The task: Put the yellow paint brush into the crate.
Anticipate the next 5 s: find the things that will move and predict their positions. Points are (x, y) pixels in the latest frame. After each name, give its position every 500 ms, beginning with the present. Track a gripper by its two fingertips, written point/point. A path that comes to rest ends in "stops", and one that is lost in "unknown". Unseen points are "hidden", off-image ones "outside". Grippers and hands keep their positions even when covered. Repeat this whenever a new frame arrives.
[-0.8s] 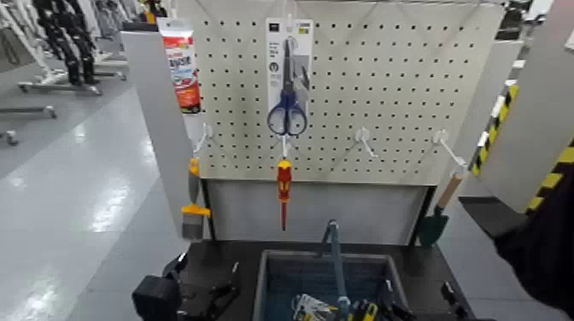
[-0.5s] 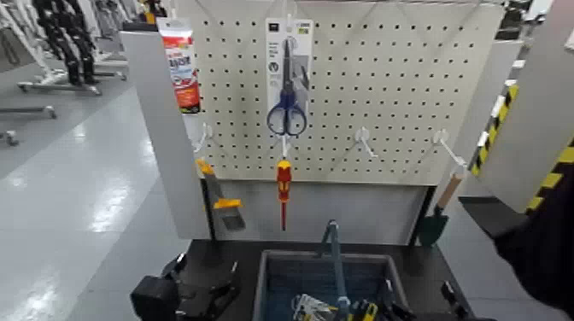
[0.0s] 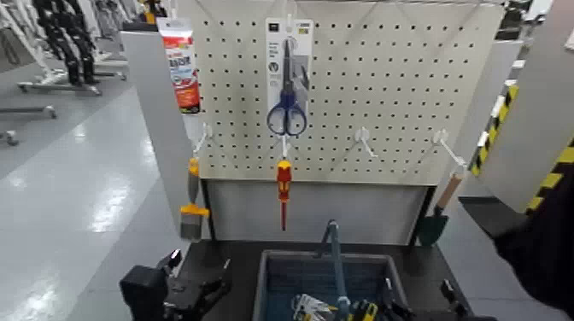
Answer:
yellow paint brush: (193, 203) (222, 199) (222, 199) (217, 200) (210, 201) (206, 201) (210, 200) (217, 196) (216, 193) (223, 191) (247, 195)
robot's left gripper: (181, 257)/(231, 266) (158, 236)/(202, 247) (148, 208)/(185, 223) (163, 195)/(193, 211) (182, 181)/(208, 199) (200, 179)/(222, 195) (215, 185)/(223, 190) (216, 184)/(219, 186) (211, 183)/(214, 185) (215, 178)/(218, 180) (241, 180)/(243, 181)
robot's right gripper: (386, 287)/(444, 287) (384, 287)/(442, 286) (382, 286)/(439, 285) (379, 284)/(435, 283) stops

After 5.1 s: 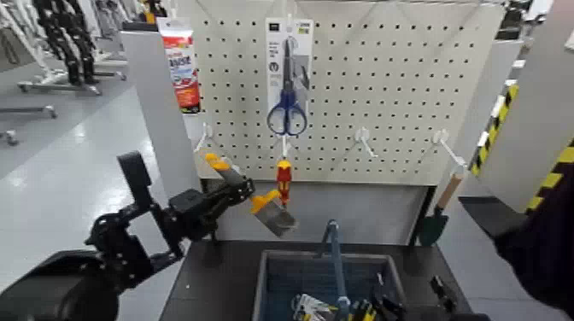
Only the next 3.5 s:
yellow paint brush: (255, 197) (286, 245) (300, 276) (292, 294) (277, 293) (263, 287) (257, 284) (257, 284)
grey-blue crate with handle: (330, 291) (330, 291) (330, 291) (322, 290) (308, 289) (299, 289) stops
robot's left gripper: (247, 183)/(250, 184) (276, 230)/(278, 230) (295, 266)/(297, 267) (285, 281)/(297, 281) (254, 266)/(283, 261) (241, 232)/(276, 237) (215, 218)/(259, 230) (194, 234)/(245, 247)

